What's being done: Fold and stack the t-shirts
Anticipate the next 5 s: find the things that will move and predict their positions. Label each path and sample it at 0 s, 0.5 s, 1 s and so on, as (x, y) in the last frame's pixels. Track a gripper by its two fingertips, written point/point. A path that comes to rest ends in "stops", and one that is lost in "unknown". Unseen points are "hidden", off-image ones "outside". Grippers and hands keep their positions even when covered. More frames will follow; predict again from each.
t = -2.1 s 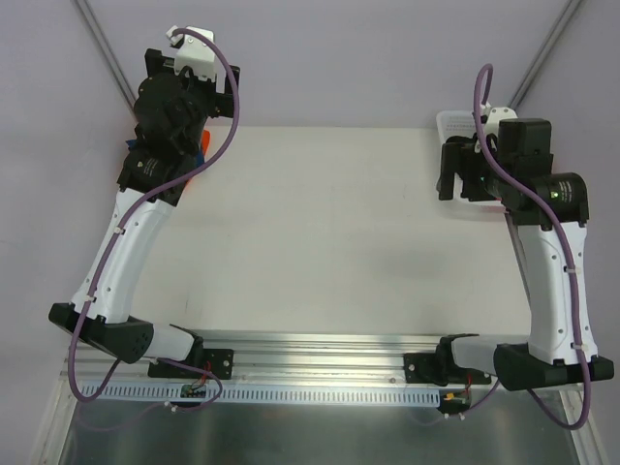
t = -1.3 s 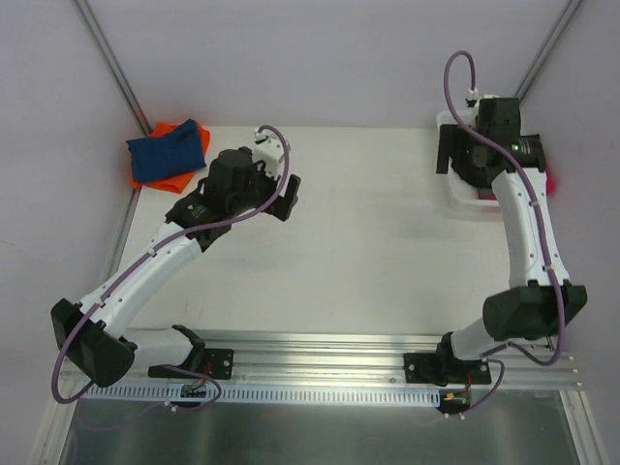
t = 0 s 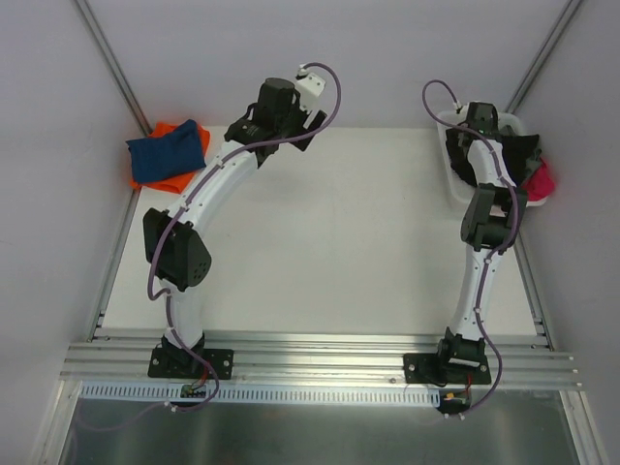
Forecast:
black t-shirt: (492, 161) (492, 161) (492, 161) (427, 161) (338, 162) (315, 262) (323, 274) stops
robot's left gripper: (280, 113)/(307, 133) (287, 116)/(314, 137) (286, 120)/(313, 140) (231, 115)/(266, 125) (219, 138)/(256, 145) (210, 134)/(248, 140) (216, 165)/(252, 170) (222, 173)/(257, 178) stops
robot's right gripper: (465, 159)/(493, 152) (500, 147)/(516, 144) (500, 149)/(500, 149) (449, 87)/(449, 87) (361, 77)/(361, 77) (373, 199)/(393, 189) (355, 207)/(382, 195) (360, 201)/(382, 198) (354, 211)/(374, 209) (355, 229)/(371, 228) (364, 229)/(364, 229)

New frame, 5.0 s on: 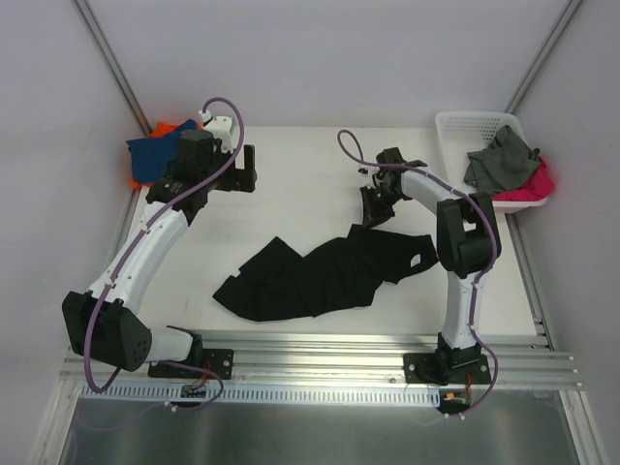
black t-shirt: (323, 274) (331, 260) (358, 201) (381, 194) (380, 197) (379, 198) (379, 198) (379, 198) (377, 198) (366, 192) (357, 176)
robot's left gripper: (220, 170)/(255, 175) (234, 184)/(267, 189) (252, 179)/(282, 182) (281, 207)/(306, 214) (263, 230)/(286, 243) (281, 240)/(298, 246) (286, 246)/(300, 249) (292, 244)/(298, 246) (293, 244)/(294, 245) (271, 167)/(272, 167) (249, 116)/(250, 117)
robot's right gripper: (364, 229)/(364, 229) (375, 176)/(375, 176) (414, 85)/(414, 85) (417, 96)/(417, 96) (423, 95)/(423, 95) (424, 95)/(424, 95) (426, 95)/(426, 95) (426, 95)/(426, 95) (423, 97)/(423, 97) (433, 91)/(433, 91) (470, 99)/(470, 99)

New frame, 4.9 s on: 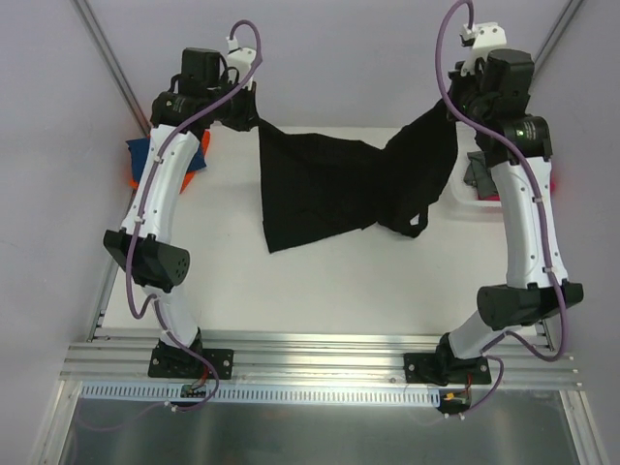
black t-shirt: (351, 181) (370, 175) (361, 206) (335, 189) (361, 140) (363, 218) (340, 223) (329, 210) (327, 211) stops
robot's left gripper: (258, 120)/(259, 120) (214, 110)/(216, 110) (162, 109)/(164, 110) (189, 59)/(191, 59) (150, 82)/(152, 83) (120, 117)/(122, 117) (192, 117)/(194, 118) (213, 136)/(214, 137) (215, 144)/(216, 144) (210, 150)/(211, 150) (213, 162)/(214, 163)
robot's right gripper: (455, 95)/(455, 95) (518, 115)/(518, 115) (551, 129)/(551, 129) (507, 64)/(507, 64) (546, 103)/(546, 103) (579, 164)/(579, 164) (499, 91)/(499, 91) (434, 138)/(434, 138) (420, 146)/(420, 146) (412, 166)/(412, 166) (403, 173)/(403, 173)

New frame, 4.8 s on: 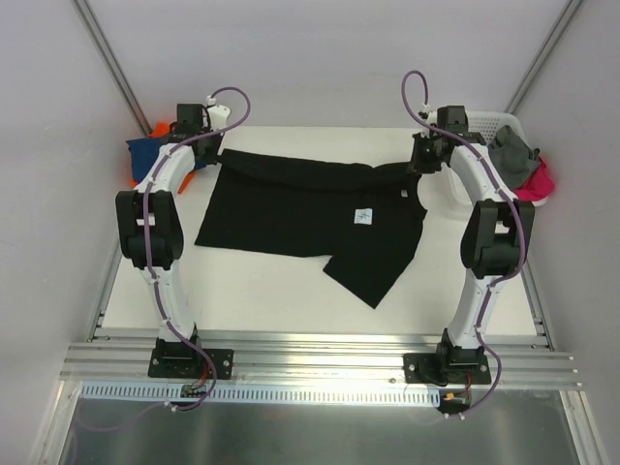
black t-shirt: (324, 214) (324, 214) (324, 214) (324, 214) (324, 214) (324, 214) (307, 229) (302, 233) stops
robot's left gripper: (212, 156)/(213, 157) (214, 164)/(215, 165) (200, 166)/(228, 174) (222, 137)/(250, 143) (241, 165)/(265, 166) (245, 179)/(268, 178) (246, 174)/(270, 173) (247, 174)/(270, 173) (246, 174)/(269, 173) (246, 166)/(269, 165) (246, 164)/(270, 163)
robot's right gripper: (408, 172)/(408, 172) (399, 174)/(399, 174) (394, 187)/(401, 187) (393, 180)/(403, 181) (372, 187)/(382, 187) (362, 188)/(371, 188) (323, 222)/(332, 220) (334, 206)/(343, 204) (334, 223)/(343, 222) (333, 230)/(342, 227) (360, 213)/(369, 213)

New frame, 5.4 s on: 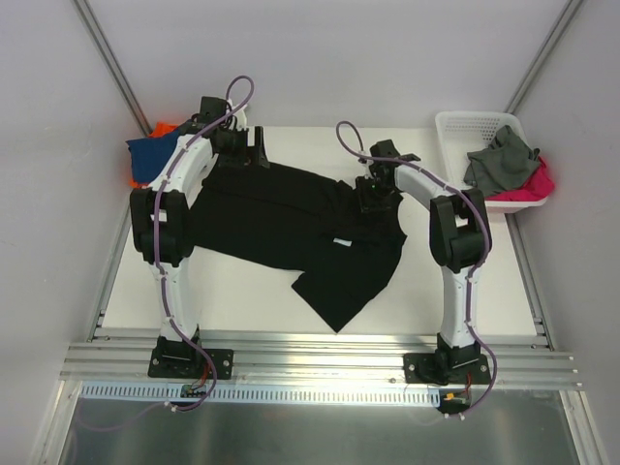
black t-shirt: (302, 233) (302, 233) (302, 233) (305, 230) (314, 219) (317, 211) stops
robot's left gripper: (244, 166)/(269, 165) (244, 164)/(269, 164) (243, 173)/(268, 172) (238, 177)/(264, 177) (236, 177)/(262, 178) (231, 179)/(260, 181) (208, 194)/(239, 197) (196, 235)/(225, 235) (177, 242)/(205, 236) (178, 242)/(204, 234) (189, 241)/(205, 234)
robot's right gripper: (359, 218)/(368, 217) (357, 235)/(367, 234) (358, 209)/(368, 210) (372, 213)/(381, 215) (383, 190)/(392, 193) (382, 180)/(392, 182) (380, 185)/(408, 192) (374, 289)/(390, 294) (367, 289)/(383, 294) (372, 290)/(374, 290) (375, 285)/(375, 285)

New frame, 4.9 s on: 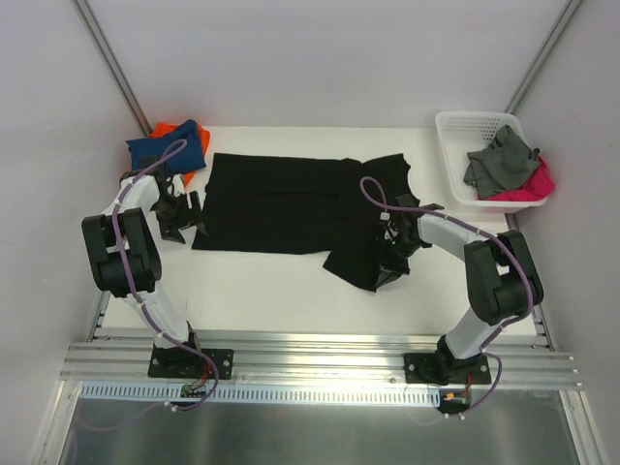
black t-shirt: (317, 210) (317, 210) (317, 209) (317, 209) (315, 207) (314, 201) (313, 192) (312, 189) stops
robot's left gripper: (185, 241)/(206, 233) (191, 245)/(206, 238) (188, 249)/(201, 241) (196, 247)/(197, 246) (195, 235)/(196, 235) (195, 212)/(196, 211) (202, 177)/(203, 177) (203, 175)/(204, 175) (210, 172)/(211, 172) (195, 176)/(222, 171) (199, 174)/(228, 167)
robot's right gripper: (374, 286)/(374, 286) (376, 284)/(376, 284) (375, 281)/(375, 281) (375, 278)/(375, 278) (389, 264)/(389, 264) (396, 229)/(396, 229) (394, 204)/(394, 204) (386, 167)/(386, 167) (375, 170)/(375, 170) (379, 169)/(379, 169) (373, 165)/(400, 164)

